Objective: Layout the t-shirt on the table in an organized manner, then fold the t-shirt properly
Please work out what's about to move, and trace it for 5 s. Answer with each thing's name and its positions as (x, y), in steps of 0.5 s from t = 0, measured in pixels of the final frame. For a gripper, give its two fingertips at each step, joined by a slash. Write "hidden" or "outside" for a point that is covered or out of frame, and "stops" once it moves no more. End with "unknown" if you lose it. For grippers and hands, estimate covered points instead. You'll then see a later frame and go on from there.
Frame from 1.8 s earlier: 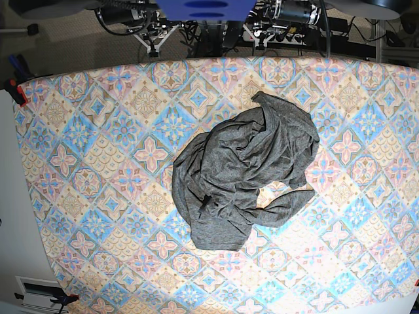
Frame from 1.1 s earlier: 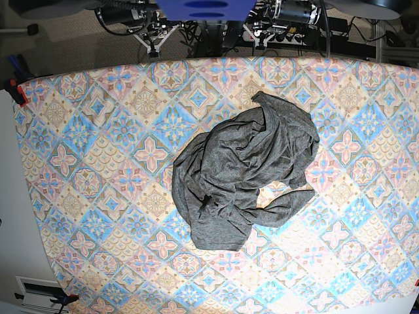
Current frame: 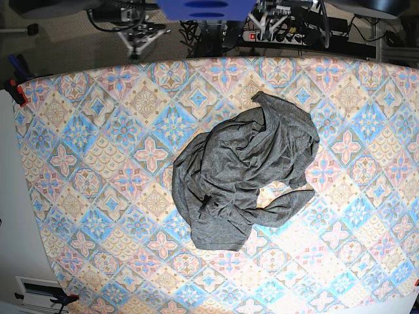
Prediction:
robot's left gripper: (258, 25)/(258, 25) (271, 28)/(271, 28) (278, 32)/(278, 32) (293, 55)/(293, 55) (307, 95)/(307, 95) (318, 95)/(318, 95) (327, 105)/(327, 105) (319, 118)/(319, 118) (327, 117)/(327, 117) (331, 114)/(331, 114) (331, 113)/(331, 113)
robot's right gripper: (143, 35)/(143, 35) (130, 32)/(130, 32) (123, 25)/(123, 25) (101, 48)/(101, 48) (111, 76)/(111, 76) (171, 74)/(171, 74) (211, 89)/(206, 91) (241, 107)/(234, 112) (249, 109)/(237, 118) (258, 99)/(246, 108) (261, 91)/(250, 101)

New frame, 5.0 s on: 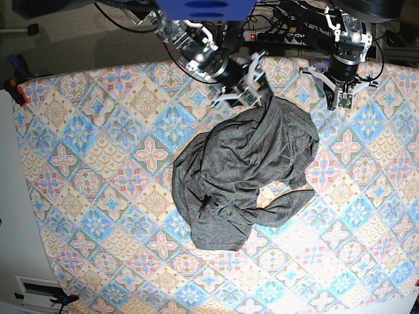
grey t-shirt: (244, 169) (241, 172) (238, 175) (236, 178) (224, 180) (210, 183) (191, 185) (181, 183) (174, 181) stops
robot's left gripper: (331, 113)/(331, 113) (326, 113)/(326, 113) (326, 113)/(326, 113) (325, 107)/(325, 107) (324, 105)/(324, 105) (324, 105)/(324, 105) (296, 102)/(296, 102) (285, 122)/(285, 122) (272, 156)/(268, 154) (229, 170)/(226, 168) (226, 161)/(226, 161)
robot's right gripper: (261, 91)/(250, 101) (273, 101)/(262, 113) (264, 95)/(258, 101) (230, 133)/(229, 133) (169, 166)/(168, 167) (88, 195)/(88, 195) (23, 205)/(23, 205) (13, 183)/(12, 183) (15, 188)/(9, 179) (27, 178)/(20, 169) (28, 176)/(20, 168)

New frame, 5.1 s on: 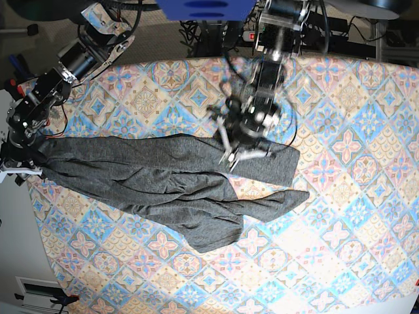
grey t-shirt: (174, 181) (173, 177) (173, 177) (173, 177) (173, 177) (173, 177) (174, 177) (181, 174) (188, 171) (192, 169) (196, 168)
robot's left gripper: (231, 155)/(231, 155) (258, 107)/(258, 107) (255, 141)/(251, 138) (219, 170)/(206, 154) (203, 179)/(188, 166) (187, 167)/(179, 161) (199, 193)/(198, 193) (269, 176)/(268, 176) (287, 156)/(286, 156) (297, 147)/(296, 147) (297, 146)/(296, 146)
robot's right gripper: (28, 176)/(20, 168) (28, 176)/(20, 168) (30, 172)/(23, 164) (39, 165)/(30, 159) (38, 168)/(29, 161) (38, 168)/(29, 161) (38, 167)/(29, 160) (50, 165)/(40, 160) (69, 161)/(59, 159) (79, 146)/(71, 142) (93, 148)/(85, 145)

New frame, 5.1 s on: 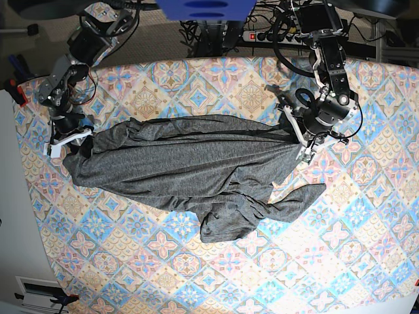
grey t-shirt: (196, 167) (197, 173) (198, 178) (192, 195) (184, 229) (188, 262) (191, 273) (192, 275) (197, 253) (202, 225) (205, 203)
robot's left gripper: (296, 146)/(296, 146) (295, 143)/(294, 142) (292, 165)/(291, 165) (296, 234)/(295, 234) (303, 300)/(303, 300) (302, 301)/(301, 301) (317, 312)/(316, 312) outside outside (332, 247)/(331, 247) (316, 182)/(315, 182)
robot's right gripper: (93, 149)/(85, 146) (113, 161)/(105, 160) (98, 181)/(97, 181) (58, 253)/(57, 253) (55, 275)/(54, 275) outside outside outside (64, 256)/(64, 256) (69, 227)/(69, 227) (85, 184)/(85, 184)

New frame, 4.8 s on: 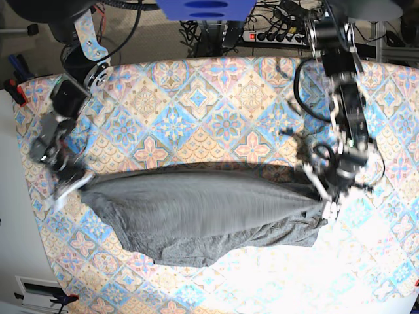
grey t-shirt: (205, 209) (205, 194) (208, 175) (207, 167) (201, 163) (196, 159) (196, 159) (196, 157) stops
robot's left gripper: (323, 206)/(322, 206) (311, 155)/(310, 155) (310, 119)/(310, 119) (300, 98)/(299, 97) (295, 94)/(295, 93) (294, 93)/(293, 93) (293, 92)/(292, 91) (297, 90)/(282, 80) (301, 122)/(285, 111) (301, 220)/(286, 212) (295, 217)/(282, 213)
robot's right gripper: (86, 183)/(86, 183) (73, 164)/(72, 163) (82, 128)/(82, 128) (69, 129)/(69, 129) (52, 111)/(51, 111) (52, 111)/(51, 111) (52, 111)/(51, 111) (58, 115)/(51, 112) (51, 122)/(42, 118) (51, 124)/(42, 121) (61, 127)/(52, 123)

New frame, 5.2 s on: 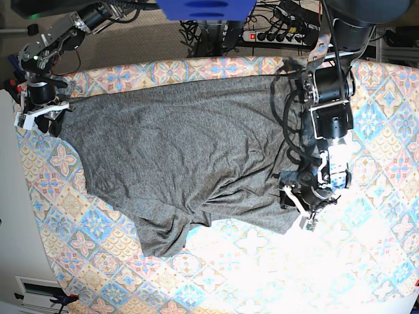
robot's left gripper: (300, 210)/(286, 207) (287, 203)/(286, 203) (310, 204)/(310, 204) (310, 204)/(310, 204) (310, 202)/(309, 202) (310, 199)/(309, 199) (307, 200)/(306, 200) stops
robot's right gripper: (61, 128)/(52, 124) (62, 129)/(52, 126) (64, 132)/(55, 129) (60, 142)/(51, 138) (62, 174)/(51, 173) (81, 176)/(71, 175) (82, 180)/(72, 179) (94, 206)/(84, 208) (94, 200)/(85, 200) (97, 199)/(88, 199) (108, 196)/(98, 198)

